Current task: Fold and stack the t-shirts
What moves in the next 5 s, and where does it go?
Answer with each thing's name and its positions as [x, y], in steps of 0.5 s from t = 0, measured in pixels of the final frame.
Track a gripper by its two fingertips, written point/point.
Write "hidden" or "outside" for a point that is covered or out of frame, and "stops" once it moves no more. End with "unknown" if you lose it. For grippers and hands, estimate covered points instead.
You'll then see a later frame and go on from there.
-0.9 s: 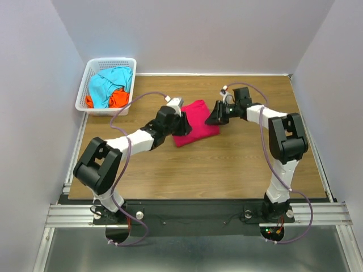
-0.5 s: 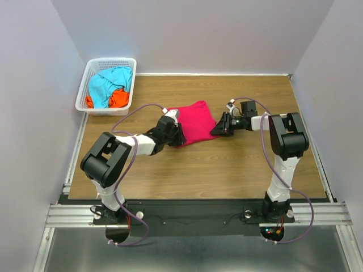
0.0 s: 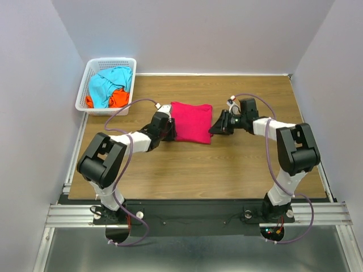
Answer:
folded pink t-shirt: [191, 122] [191, 122] [191, 122] [192, 122] [191, 122] [204, 120] [238, 111] [269, 104] [285, 104] stops
robot's left gripper: [170, 134]/[176, 134] [167, 124]/[175, 125] [167, 132]/[175, 134] [156, 128]/[170, 130] [145, 124]/[161, 125] [144, 124]/[160, 125] [142, 128]/[158, 130] [140, 134]/[156, 135] [142, 135]/[157, 136] [139, 130]/[154, 131] [115, 115]/[134, 114]
robot's right gripper: [208, 131]/[210, 132] [201, 99]/[203, 100] [207, 109]/[210, 111] [206, 123]/[214, 125] [205, 132]/[213, 135] [211, 128]/[211, 128] [264, 109]/[264, 109] [292, 102]/[292, 102] [304, 104]/[304, 104] [303, 96]/[318, 96] [332, 77]/[358, 91]

